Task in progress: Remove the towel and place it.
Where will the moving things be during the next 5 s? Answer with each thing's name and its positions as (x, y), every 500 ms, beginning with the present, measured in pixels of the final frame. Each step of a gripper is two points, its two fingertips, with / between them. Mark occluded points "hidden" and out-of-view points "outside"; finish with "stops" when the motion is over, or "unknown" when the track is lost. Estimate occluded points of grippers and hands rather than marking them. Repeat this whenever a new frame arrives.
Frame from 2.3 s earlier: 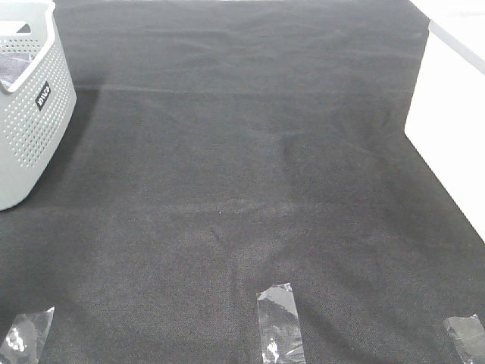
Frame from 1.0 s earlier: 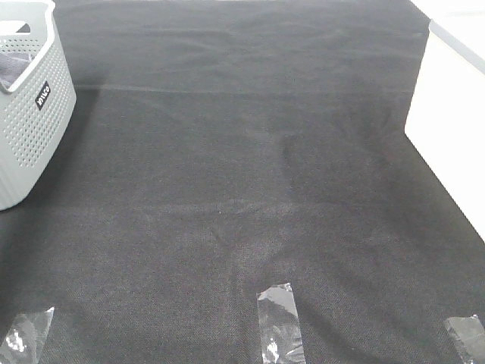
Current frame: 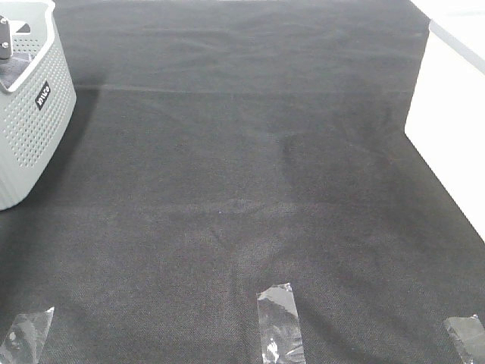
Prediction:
grey-purple towel: (12, 67) (12, 67) (12, 67) (12, 67) (12, 67) (11, 60) (16, 58) (27, 61) (38, 64) (57, 51) (66, 47)
right gripper: outside outside outside outside outside outside outside outside (415, 171)/(415, 162) (346, 100)/(345, 88) (254, 55)/(263, 29)

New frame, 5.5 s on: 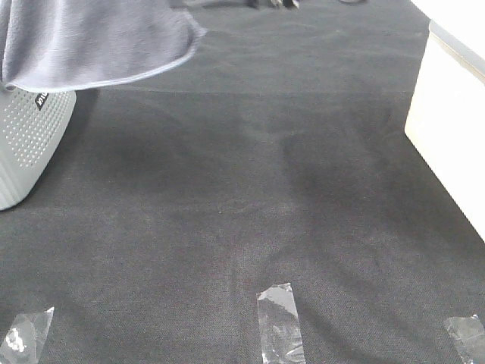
grey-purple towel: (89, 39) (93, 39) (96, 38) (98, 38) (110, 33) (97, 32) (145, 50) (228, 69) (210, 63) (191, 57) (224, 57)
right gripper: (174, 6)/(182, 1) (148, 15)/(162, 5) (149, 22)/(157, 11) (158, 27)/(158, 20) outside outside outside outside outside outside outside

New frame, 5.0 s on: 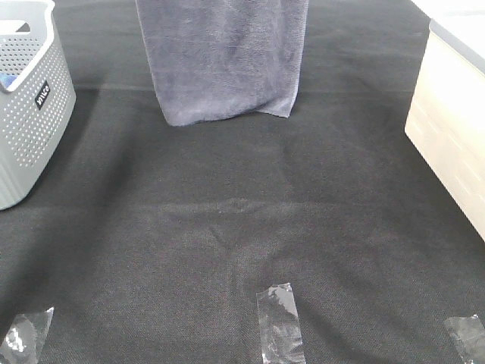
grey-purple towel: (224, 57) (222, 56) (225, 59) (223, 59) (219, 58) (209, 62) (194, 76) (200, 104) (212, 173) (219, 235) (221, 246)
right gripper: outside outside outside outside outside outside outside (409, 79)/(412, 82) (429, 158)/(433, 161) (430, 284)/(435, 287) outside

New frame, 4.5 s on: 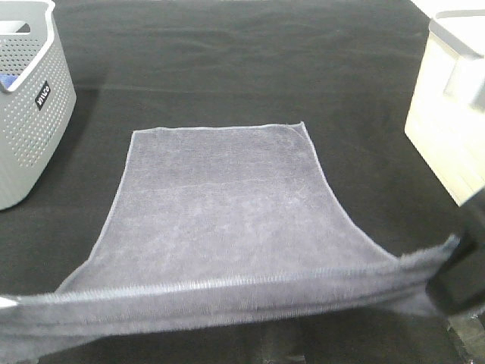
grey-purple towel: (220, 239) (221, 246) (223, 253) stops
left gripper: outside outside outside outside outside outside outside outside (72, 188)/(135, 203) (62, 149)/(123, 161) (76, 133)/(132, 141)
right gripper: (430, 293)/(435, 296) outside outside outside outside outside outside (343, 353)/(413, 353) (357, 211)/(418, 197) (346, 134)/(405, 128) (329, 113)/(383, 113)

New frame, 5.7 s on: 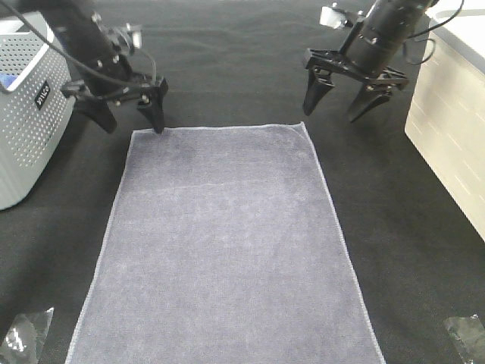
grey-purple towel: (225, 256) (225, 256) (225, 256) (225, 256) (225, 256) (225, 256) (226, 256) (227, 247) (229, 235) (229, 226) (228, 224)
left gripper: (111, 131)/(159, 132) (114, 146)/(159, 145) (122, 142)/(163, 140) (123, 142)/(164, 141) (139, 143)/(167, 144) (155, 146)/(164, 146) (159, 143)/(164, 143) (161, 121)/(166, 121) (161, 96)/(166, 96) (158, 83)/(163, 82) (158, 82)/(162, 81)
right gripper: (308, 115)/(352, 121) (291, 122)/(331, 128) (293, 120)/(330, 124) (294, 135)/(329, 138) (290, 137)/(315, 138) (291, 140)/(300, 139) (294, 134)/(298, 133) (297, 111)/(300, 110) (299, 84)/(303, 83) (299, 68)/(303, 67) (299, 64)/(302, 64)

